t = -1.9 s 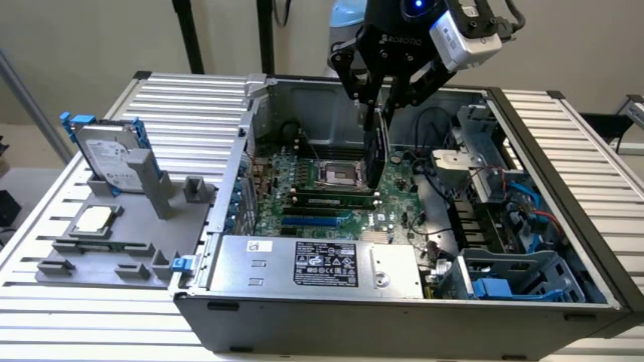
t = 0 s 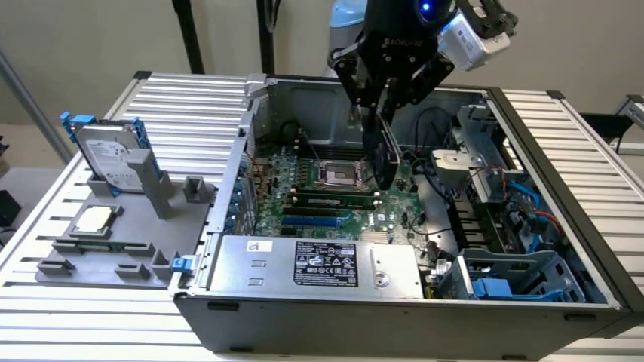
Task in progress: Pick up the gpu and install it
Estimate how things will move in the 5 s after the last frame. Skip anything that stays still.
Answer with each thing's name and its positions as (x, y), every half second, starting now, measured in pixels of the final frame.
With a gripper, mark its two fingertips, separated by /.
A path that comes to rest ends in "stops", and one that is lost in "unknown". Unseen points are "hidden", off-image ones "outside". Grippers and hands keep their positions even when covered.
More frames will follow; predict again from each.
gripper: (381, 127)/(368, 128) (381, 128)/(368, 129) (380, 129)/(368, 131) (380, 130)/(368, 133) (380, 130)/(369, 134) (379, 130)/(369, 135) (378, 129)/(368, 134) (376, 128)/(368, 134) (374, 130)/(367, 137) (373, 133)/(367, 140) (372, 135)/(366, 143)

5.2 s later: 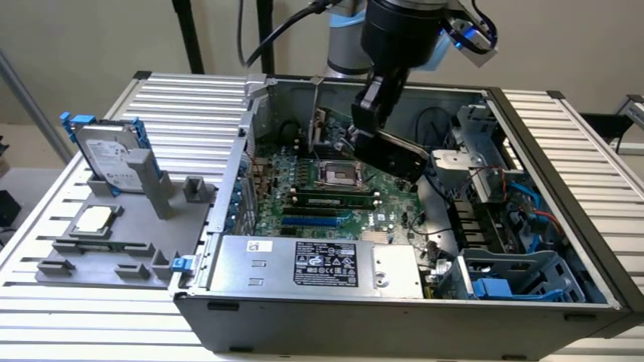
black and green graphics card: (369, 146) (367, 148) (366, 151) (365, 154) (363, 158) (361, 162) (352, 167) (344, 173) (337, 178) (331, 183) (324, 187)
gripper: (371, 137)/(366, 144) (370, 139)/(366, 147) (368, 142)/(366, 150) (367, 146)/(366, 154) (366, 150)/(366, 158) (364, 154)/(365, 163) (357, 160)/(358, 168) (347, 166)/(348, 174) (337, 172)/(337, 181) (332, 178)/(332, 187) (325, 183)/(325, 192)

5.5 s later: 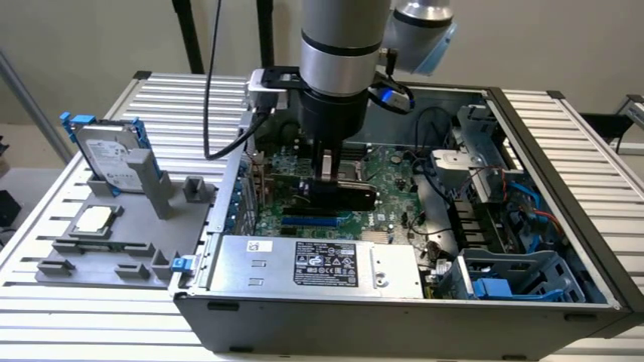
black and green graphics card: (318, 192) (315, 194) (312, 196) (310, 198) (310, 198) (308, 199) (306, 200) stops
gripper: (321, 187)/(321, 196) (317, 190)/(316, 199) (315, 192)/(315, 201) (314, 193)/(313, 202) (313, 193)/(313, 203) (312, 194)/(311, 203) (310, 195)/(309, 204) stops

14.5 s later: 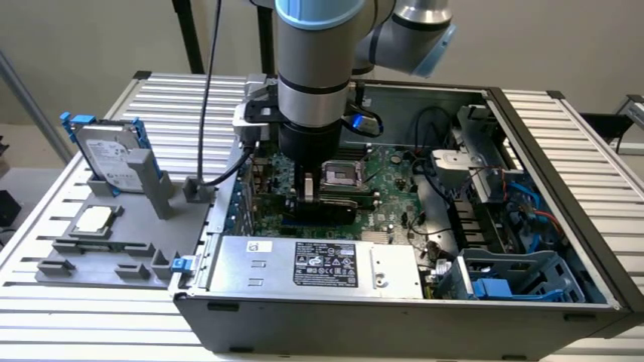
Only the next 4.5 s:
gripper: (304, 205)/(304, 214) (304, 205)/(304, 214) (303, 203)/(304, 215) (303, 195)/(304, 208) (303, 186)/(304, 199) (303, 189)/(303, 194) (303, 191)/(303, 191) (303, 194)/(303, 194) (303, 197)/(303, 197) (303, 199)/(303, 200)

